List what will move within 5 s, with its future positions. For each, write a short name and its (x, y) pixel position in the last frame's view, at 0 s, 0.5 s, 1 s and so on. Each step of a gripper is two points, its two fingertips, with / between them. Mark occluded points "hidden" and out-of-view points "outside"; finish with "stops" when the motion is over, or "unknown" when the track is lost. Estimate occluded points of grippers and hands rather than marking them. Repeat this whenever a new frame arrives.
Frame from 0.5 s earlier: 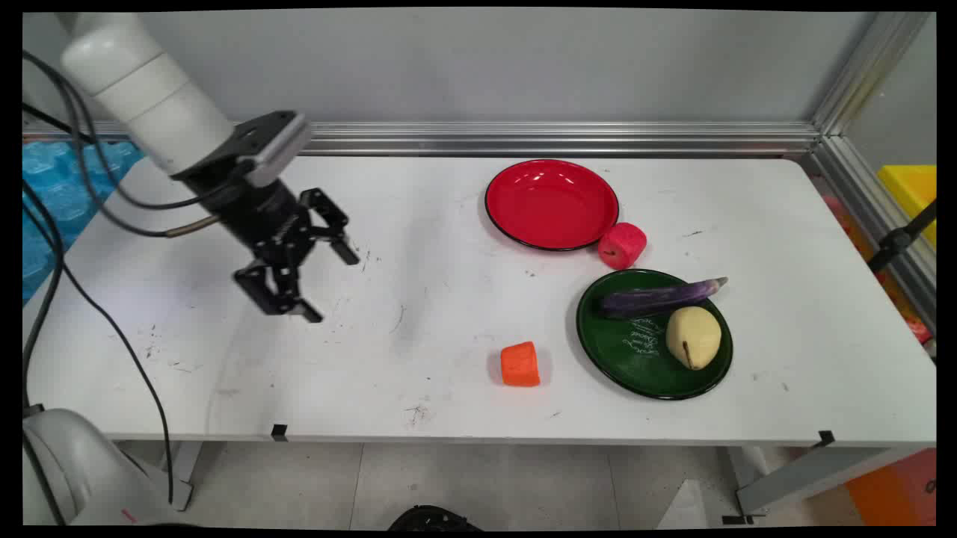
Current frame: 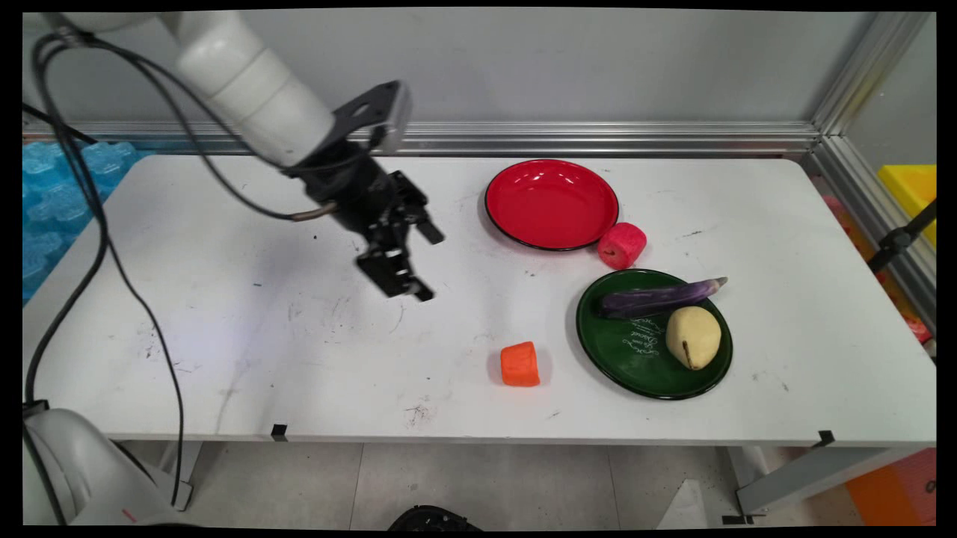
purple eggplant: (659, 299) (659, 299) (659, 299) (659, 299) (659, 299) (659, 299) (659, 291) (657, 270) (618, 253) (557, 247) (519, 260)
robot gripper: (429, 297)/(440, 239) (496, 300)/(503, 246) (563, 303)/(566, 252) (618, 306)/(618, 259) (628, 310)/(626, 271) (638, 313)/(635, 283) (642, 308)/(637, 281) (639, 288)/(634, 261) (594, 267)/(591, 242) (528, 262)/(530, 235) (489, 274)/(494, 248)

